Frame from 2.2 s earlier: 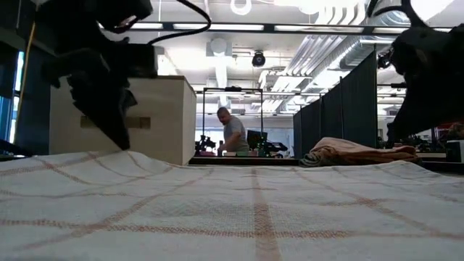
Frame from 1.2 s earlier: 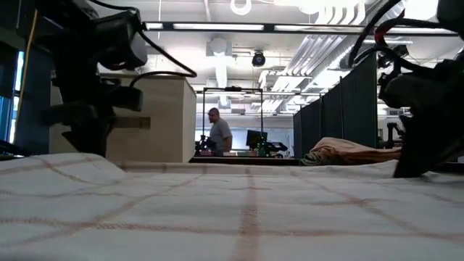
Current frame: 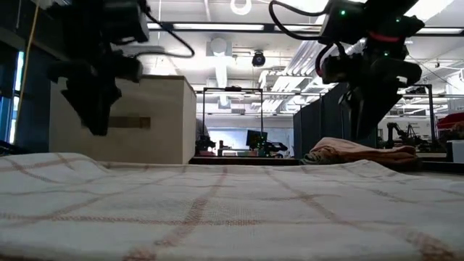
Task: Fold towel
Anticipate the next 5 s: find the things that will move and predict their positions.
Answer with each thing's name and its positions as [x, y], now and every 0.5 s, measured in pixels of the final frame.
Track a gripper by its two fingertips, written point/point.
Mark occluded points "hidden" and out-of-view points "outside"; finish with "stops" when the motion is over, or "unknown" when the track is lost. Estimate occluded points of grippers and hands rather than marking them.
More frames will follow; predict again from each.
white checked towel: [225, 196] [225, 196] [225, 194] [228, 184] [230, 186] [231, 187] [232, 188] [225, 203] [231, 195] [236, 182] [236, 176]
left gripper: [95, 135]/[104, 135] [90, 170]/[97, 168] [96, 170]/[100, 168] [104, 149]/[109, 148] outside outside outside outside [42, 153]/[64, 158] [98, 126]/[104, 124] [79, 121]/[91, 122]
right gripper: [360, 138]/[354, 140] [354, 141]/[347, 139] [355, 174]/[349, 171] [349, 146]/[344, 145] outside outside outside outside [439, 181]/[432, 178] [423, 134]/[417, 131] [436, 135]/[421, 133]

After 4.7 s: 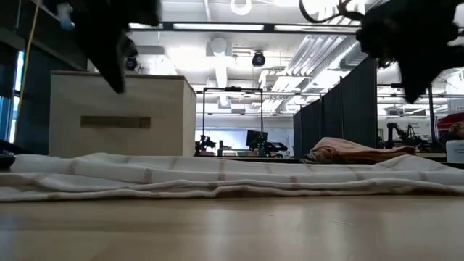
white checked towel: [236, 176] [236, 176] [268, 164] [300, 152] [295, 154] [281, 165] [280, 169] [280, 169] [281, 169] [282, 169] [307, 149]
left gripper: [118, 93]/[123, 91] [54, 140]/[70, 143] [99, 154]/[111, 155] [145, 169]/[152, 167] [177, 176]/[182, 173] [173, 168]/[177, 163] [179, 133]/[184, 127] [132, 100]/[146, 93] [75, 89]/[100, 82] [42, 84]/[72, 79] [65, 86]/[91, 79]
right gripper: [412, 103]/[407, 100] [452, 157]/[431, 155] [406, 113]/[390, 111] [359, 68]/[349, 66] [265, 68]/[259, 68] [257, 81]/[241, 62] [288, 106]/[275, 91] [289, 113]/[284, 109] [275, 126]/[270, 123] [263, 158]/[256, 156] [290, 134]/[285, 132]

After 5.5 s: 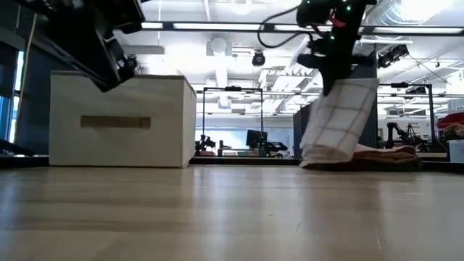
white checked towel: [338, 125] [354, 138] [366, 149] stops
left gripper: [104, 91]/[122, 80] [111, 93]/[130, 88] [123, 89]/[147, 83] [141, 70]/[178, 51] outside [117, 50]/[125, 39] [123, 59]/[130, 50] [129, 67]/[135, 60] [124, 74]/[128, 68] [115, 80]/[119, 74] [107, 86]/[110, 80]
right gripper: [327, 96]/[324, 94] [356, 95]/[346, 97] [369, 83]/[355, 84] [342, 46]/[330, 36] outside [352, 32]/[345, 29] [357, 44]/[352, 39] [362, 55]/[358, 49] [365, 59]/[361, 53] [366, 61]/[363, 56] [368, 64]/[365, 59]

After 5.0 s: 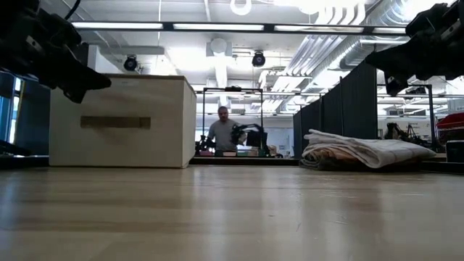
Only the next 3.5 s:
left gripper: [107, 86]/[110, 80] [104, 68]/[108, 62] [102, 49]/[107, 44] [101, 46]/[106, 41] [100, 53]/[105, 48] [100, 57]/[105, 52] stops

